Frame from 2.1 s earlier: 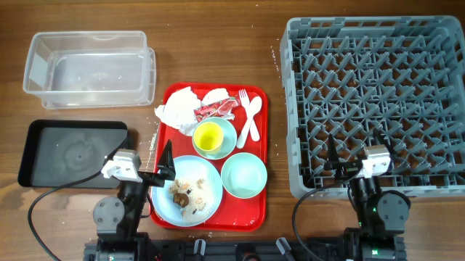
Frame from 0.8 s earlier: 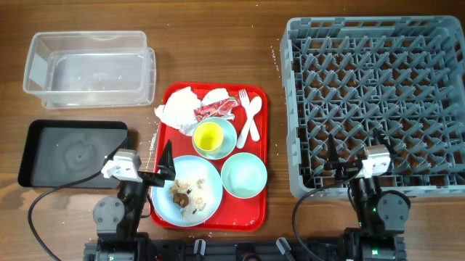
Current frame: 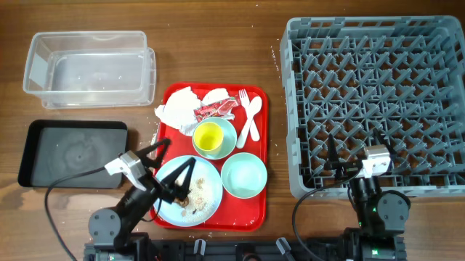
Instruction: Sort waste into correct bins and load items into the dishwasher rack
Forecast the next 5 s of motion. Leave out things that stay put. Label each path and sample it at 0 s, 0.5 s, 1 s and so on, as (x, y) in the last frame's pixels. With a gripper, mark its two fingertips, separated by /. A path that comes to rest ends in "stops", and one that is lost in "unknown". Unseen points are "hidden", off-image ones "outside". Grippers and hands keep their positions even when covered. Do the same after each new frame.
large white napkin: (179, 111) (179, 111) (179, 111) (179, 111) (177, 115) (179, 116) (141, 87) (77, 36) (77, 46) (94, 70) (97, 75)
robot's left gripper: (169, 139)/(192, 158) (132, 134)/(163, 125) (128, 112)/(162, 88) (177, 106)/(197, 93) (184, 114)/(194, 106) (187, 106)/(187, 106) (178, 106)/(178, 106) (124, 52)/(124, 52) (83, 70)/(97, 38) (167, 74)/(190, 56) (190, 109)/(221, 103)

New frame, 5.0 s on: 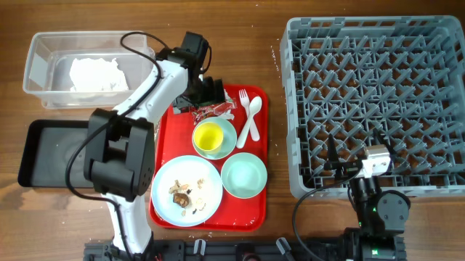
small crumpled white napkin: (217, 101) (218, 100) (221, 98) (220, 99) (221, 99) (220, 98) (190, 92) (126, 61) (57, 20) hidden (85, 72)
red wrapper: (213, 109) (217, 110) (226, 111) (230, 111) (230, 112) (229, 110) (207, 117) (191, 122) (188, 123) stops
robot's left gripper: (190, 109)/(221, 103) (192, 111)/(221, 111) (205, 110)/(209, 110) (184, 93)/(184, 93) (201, 95)/(229, 93) (205, 100)/(217, 99) (188, 91)/(188, 91) (152, 63)/(152, 63) (83, 54)/(91, 43) (142, 93)/(160, 81) (166, 113)/(186, 107)

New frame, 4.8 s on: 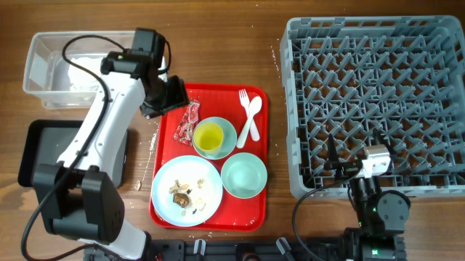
red wrapper: (187, 122) (187, 123) (187, 125) (172, 114) (146, 96) (121, 77) stops
robot's left gripper: (165, 111)/(186, 104) (172, 114)/(192, 110) (183, 115)/(185, 115) (147, 60)/(147, 60) (70, 69)/(87, 40) (50, 128)/(74, 87) (58, 138)/(83, 98) stops
robot's right gripper: (328, 134)/(367, 128) (328, 134)/(368, 128) (328, 134)/(367, 128) (328, 134)/(368, 128) (328, 134)/(367, 128) (328, 134)/(367, 128) (328, 134)/(368, 128) (358, 151)/(380, 125) (316, 39)/(349, 27) (201, 104)/(229, 87) (184, 145)/(203, 137)

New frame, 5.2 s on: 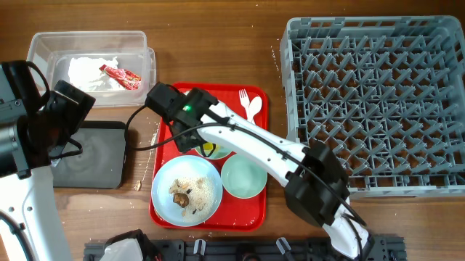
yellow cup: (209, 137) (209, 137) (258, 73) (335, 73) (336, 76) (348, 81) stops
light blue bowl: (214, 138) (214, 138) (214, 138) (214, 138) (214, 138) (214, 138) (214, 138) (214, 138) (216, 135) (246, 124) (300, 109)
robot's right gripper: (188, 140)/(203, 134) (198, 141)/(199, 141) (249, 70)/(250, 70) (339, 68)/(339, 68) (344, 70)/(344, 71) (370, 83)/(372, 86) (328, 65)/(342, 70) (192, 129)/(214, 121) (188, 137)/(201, 135) (198, 114)/(199, 114) (322, 78)/(322, 78)

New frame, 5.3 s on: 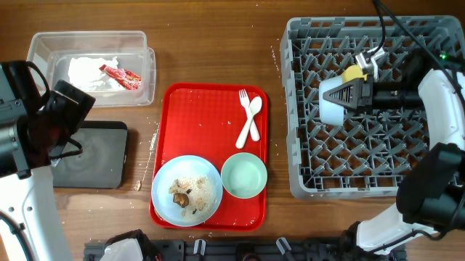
light blue bowl: (332, 101) (337, 110) (344, 119) stops
mint green bowl: (244, 175) (244, 175) (244, 175) (244, 175) (244, 175) (244, 175) (244, 175) (245, 157) (344, 82) (381, 73) (391, 83)
robot's right gripper: (322, 95)/(322, 95) (336, 99)/(336, 102) (365, 99)/(388, 120) (339, 114)/(344, 117) (347, 112)/(351, 114) (220, 154)/(249, 149) (217, 161)/(237, 166) (226, 164)/(226, 164) (326, 67)/(327, 67) (385, 63)/(385, 63) (401, 75)/(401, 76)

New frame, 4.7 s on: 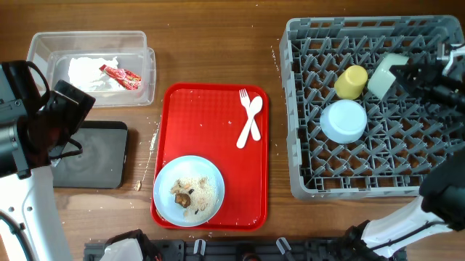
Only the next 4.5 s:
mint green bowl: (387, 75) (390, 98) (388, 119) stops
robot's right gripper: (389, 68)/(389, 68) (412, 85)/(411, 88) (435, 89)/(437, 98) (303, 95)/(325, 89) (215, 97)/(247, 95) (198, 116)/(233, 109) (228, 107)/(256, 107) (241, 116)/(259, 118) (241, 127)/(254, 133) (237, 127)/(250, 133)

